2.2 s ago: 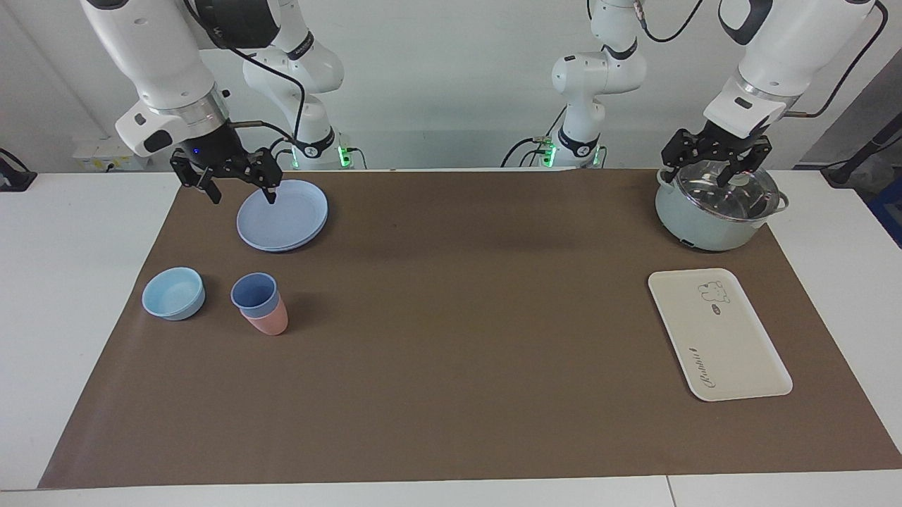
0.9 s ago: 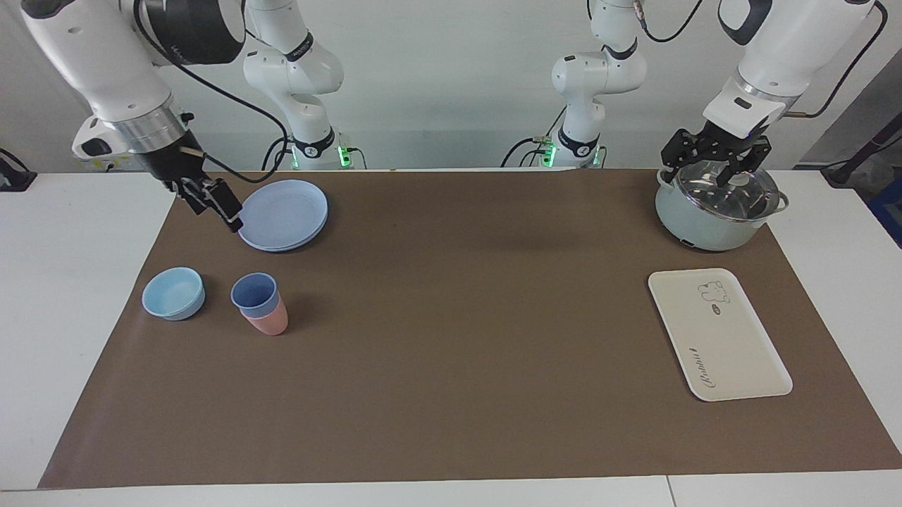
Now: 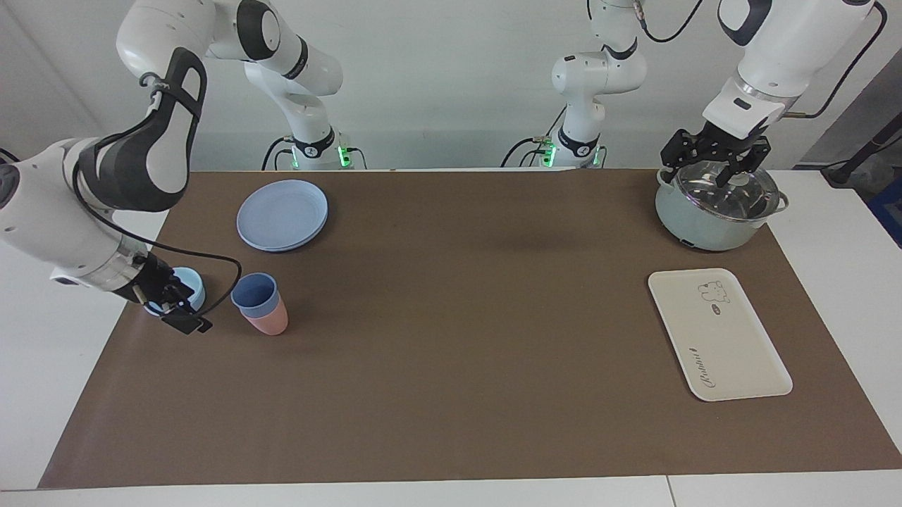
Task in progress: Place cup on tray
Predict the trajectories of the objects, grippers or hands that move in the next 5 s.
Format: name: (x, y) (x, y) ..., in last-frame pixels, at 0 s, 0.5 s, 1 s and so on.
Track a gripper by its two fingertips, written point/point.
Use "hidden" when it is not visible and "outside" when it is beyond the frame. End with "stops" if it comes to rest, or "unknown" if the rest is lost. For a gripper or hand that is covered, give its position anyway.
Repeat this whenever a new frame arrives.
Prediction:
blue cup: (259, 301) (259, 301) (259, 301) (259, 301) (261, 301) (277, 297) (310, 277) (363, 249) (403, 240) (428, 233) (431, 232)
pink cup: (264, 311) (264, 311) (264, 311) (264, 311) (265, 311) (278, 308) (311, 289) (363, 264) (401, 255) (425, 249) (427, 248)
robot's left gripper: (670, 179)/(719, 183) (670, 179)/(719, 183) (670, 179)/(719, 183) (669, 179)/(718, 183) (666, 179)/(715, 183) (666, 179)/(715, 183) (667, 180)/(715, 184) (620, 189)/(660, 188) (501, 192)/(538, 192) (454, 193)/(490, 196) (440, 220)/(473, 221)
robot's right gripper: (191, 297)/(207, 327) (212, 317)/(223, 350) (243, 317)/(252, 350) (254, 305)/(260, 338) (262, 301)/(266, 335) (284, 301)/(286, 329) (318, 281)/(324, 308) (366, 257)/(373, 284) (404, 245)/(412, 272) (427, 241)/(435, 268) (428, 240)/(436, 268)

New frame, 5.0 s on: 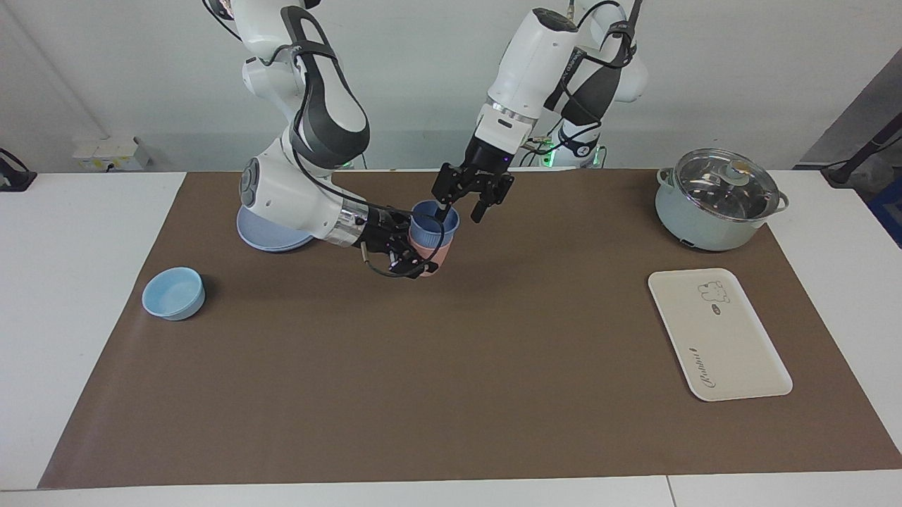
blue cup: (431, 232) (430, 233) (446, 224) (492, 203) (621, 231) (728, 260) (718, 296) stops
pink cup: (427, 248) (425, 250) (419, 252) (403, 257) (332, 284) (284, 307) (275, 311) (270, 315) (259, 321) stops
robot's left gripper: (440, 219)/(473, 219) (447, 229)/(460, 229) (451, 221)/(454, 221) (512, 190)/(515, 190) (650, 221)/(652, 220) (752, 251)/(754, 251) (740, 290)/(741, 289) (732, 292)/(745, 290) (735, 257)/(777, 259) (668, 218)/(711, 224) (613, 207)/(656, 212)
robot's right gripper: (428, 240)/(436, 268) (428, 241)/(436, 268) (423, 244)/(429, 272) (408, 250)/(411, 279) (344, 276)/(339, 309) (299, 300)/(292, 330) (288, 305)/(280, 334) (284, 309)/(276, 337) (259, 316)/(248, 346) (212, 308)/(230, 326) (196, 293)/(235, 298)

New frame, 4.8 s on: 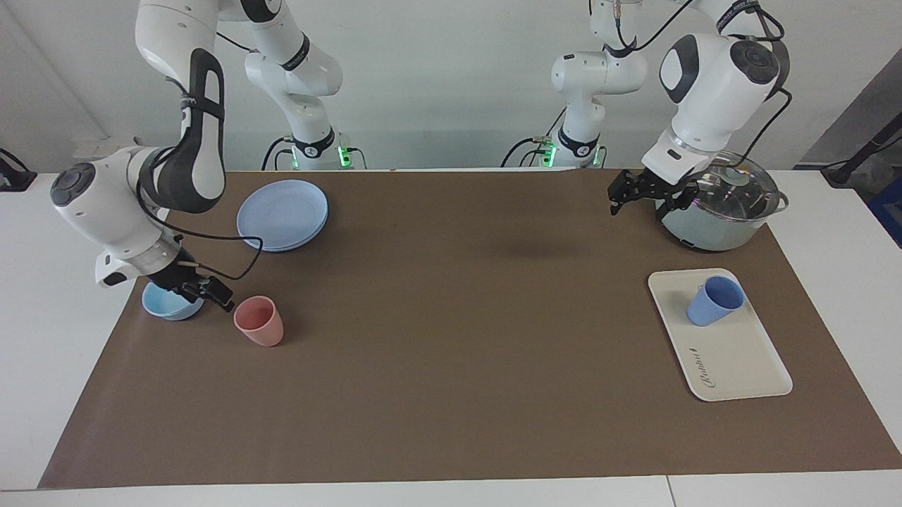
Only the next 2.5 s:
robot's left gripper: (614, 212)/(656, 217) (642, 177)/(689, 181) (655, 179)/(703, 182) stops
robot's right gripper: (196, 300)/(230, 308) (211, 261)/(256, 261) (217, 213)/(265, 215) (209, 207)/(259, 210) (210, 191)/(260, 194) (214, 180)/(264, 183)

